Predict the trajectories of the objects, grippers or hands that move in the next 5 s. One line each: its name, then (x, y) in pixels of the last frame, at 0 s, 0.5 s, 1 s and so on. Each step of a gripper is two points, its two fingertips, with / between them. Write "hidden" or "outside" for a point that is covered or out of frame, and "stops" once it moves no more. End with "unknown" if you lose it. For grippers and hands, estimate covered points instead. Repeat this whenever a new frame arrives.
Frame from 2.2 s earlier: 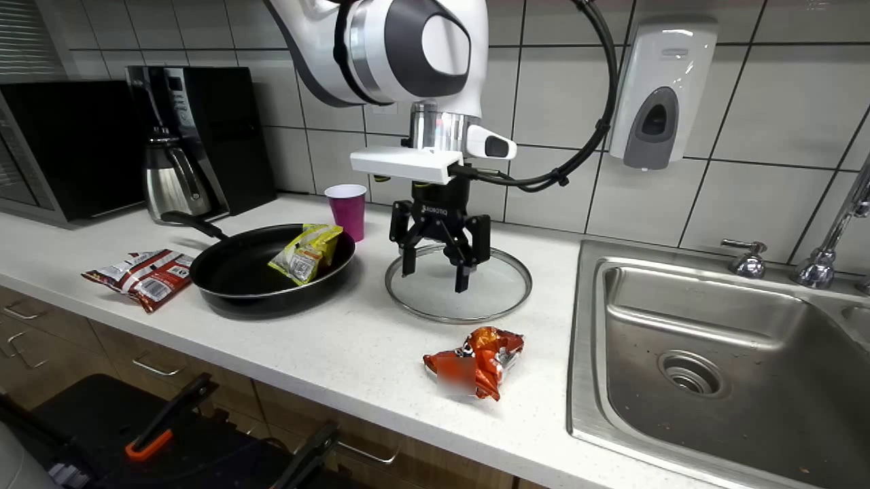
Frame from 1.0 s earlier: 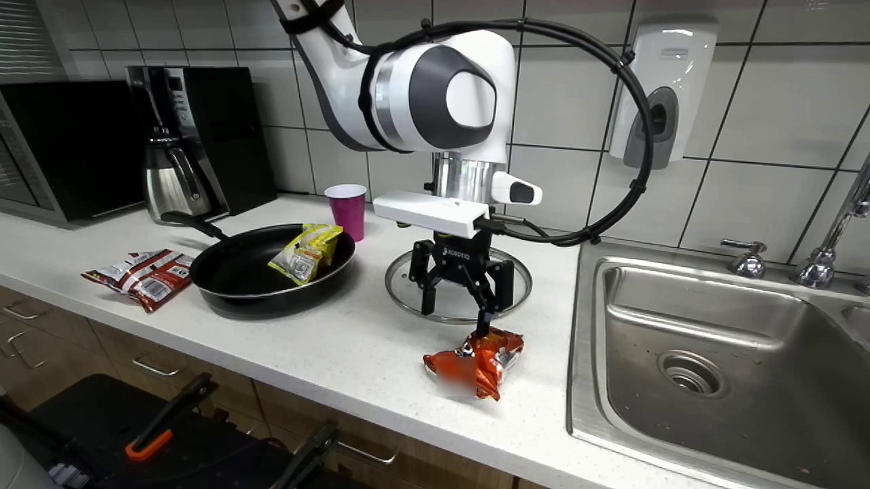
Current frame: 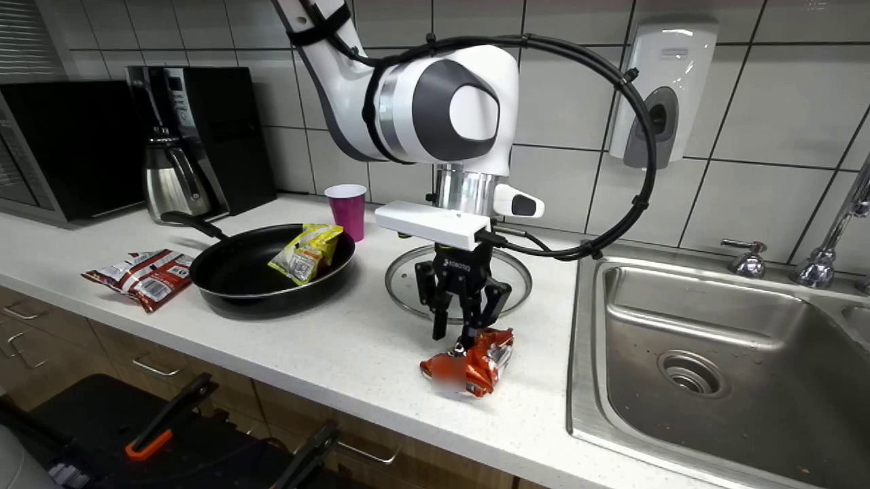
orange snack bag: (469, 363) (459, 358) (450, 348) (430, 311) (405, 283) (379, 259) (352, 239) (321, 238) (311, 249) (307, 261) (312, 263)
gripper: (467, 351)/(438, 339) (453, 347)/(452, 347) (447, 335)/(446, 335) (424, 299)/(424, 299) (403, 271)/(403, 271) (379, 246)/(378, 246) (350, 229)/(350, 229) (319, 226)/(318, 226) (310, 238)/(310, 238) (306, 254)/(306, 254) (311, 260)/(310, 260)

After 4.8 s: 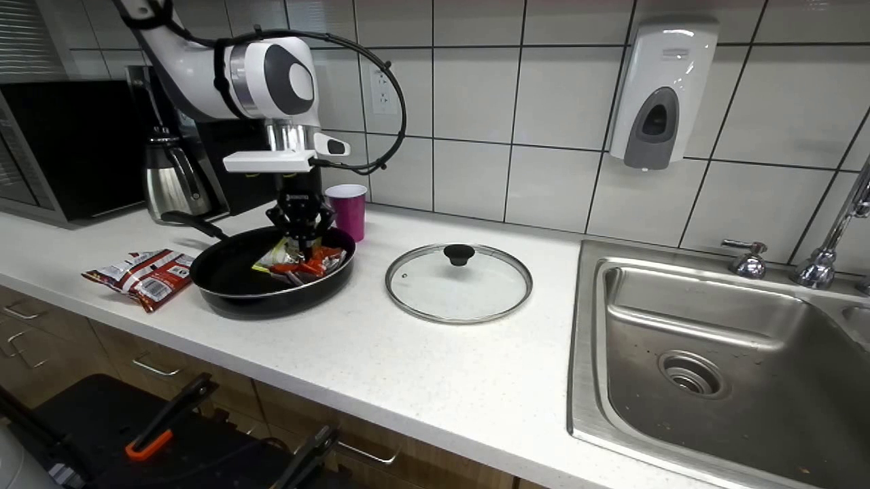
orange snack bag: (307, 265) (320, 259) stops
gripper: (307, 260)/(307, 260) (318, 258)/(317, 258) (323, 259)/(316, 259) (336, 251)/(304, 250) (336, 245)/(293, 244) (320, 238)/(277, 237) (308, 224)/(262, 222) (294, 221)/(247, 219) (294, 223)/(247, 220) (270, 217)/(222, 215) (244, 217)/(196, 213)

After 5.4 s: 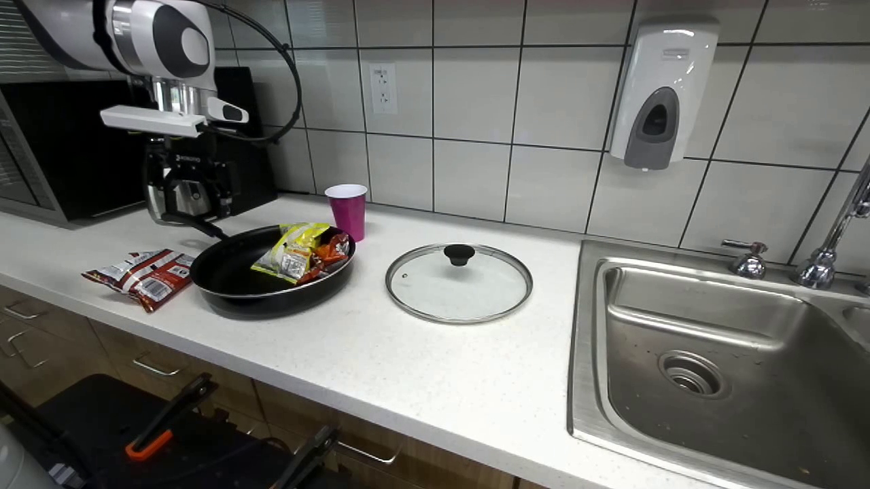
red and white snack bag: (144, 277) (144, 277) (144, 277) (144, 277) (144, 277) (144, 277) (142, 276) (140, 274) (135, 263) (127, 246) (127, 234)
gripper: (222, 216)/(174, 211) (197, 217)/(150, 211) (176, 233)/(129, 225) (176, 250)/(130, 240) (175, 259)/(131, 248) (172, 263)/(133, 252) (160, 265)/(145, 261) (153, 263)/(152, 263) (146, 249)/(146, 249) (136, 232)/(135, 232) (134, 217)/(133, 217)

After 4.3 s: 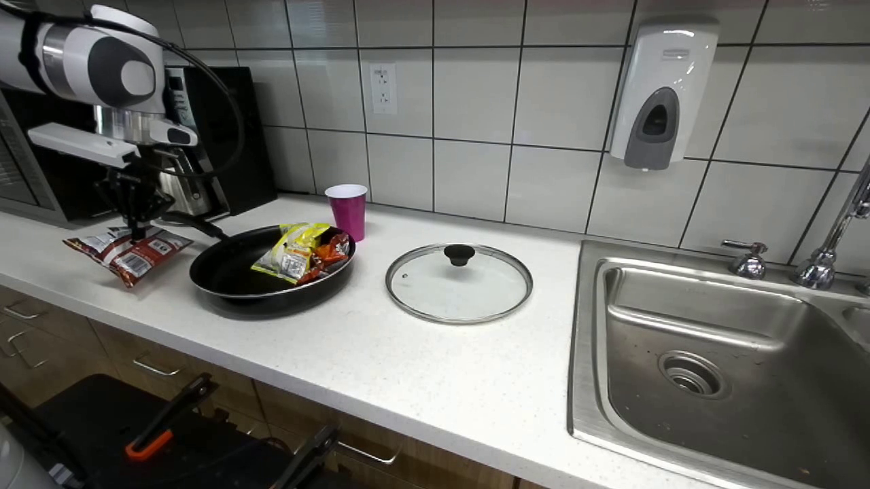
red and white snack bag: (129, 251) (124, 236) (136, 232) (150, 230) (170, 232) (207, 238) (221, 245) (234, 253) (250, 259) (254, 269) (253, 272)
gripper: (139, 237)/(139, 237) (133, 221)/(133, 221) (139, 212)/(139, 212) (158, 213)/(158, 213) (178, 215)/(178, 215) (212, 223)/(211, 222) (229, 225)/(228, 225) (236, 238)/(236, 238) (252, 244)/(252, 243) (249, 261)/(249, 261) (248, 267)/(247, 267)

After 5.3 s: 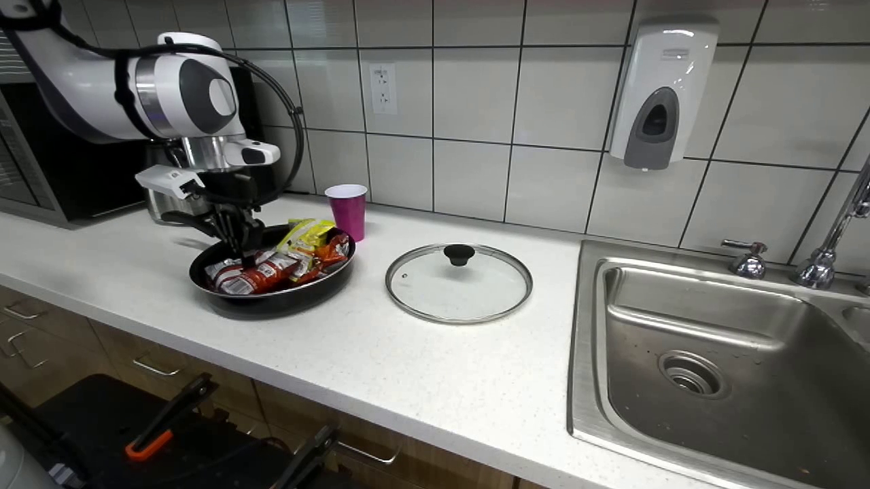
gripper: (249, 267)/(247, 266) (258, 268)/(239, 262) (262, 261)/(233, 251) (264, 243)/(236, 232) (271, 231)/(244, 220) (293, 233)/(266, 221) (327, 237)/(297, 222) (331, 235)/(300, 221) (332, 238)/(302, 223) (346, 241)/(319, 225) (373, 245)/(348, 227)

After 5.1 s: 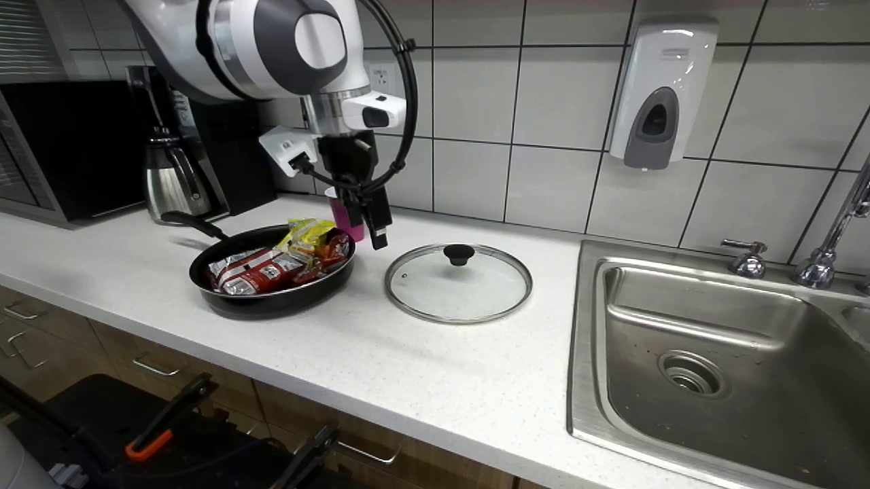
glass lid with black knob: (458, 283) (458, 283) (458, 283) (458, 283) (458, 283) (458, 282) (457, 280) (455, 280) (451, 273) (445, 263) (439, 253)
gripper: (381, 246)/(355, 227) (406, 247)/(382, 228) (429, 251)/(405, 233) (449, 261)/(425, 243) (460, 266)/(437, 248) (465, 267)/(442, 250) (465, 267)/(449, 255) (463, 267)/(448, 255) (458, 260)/(443, 248) (452, 248)/(435, 237) (446, 236)/(428, 226)

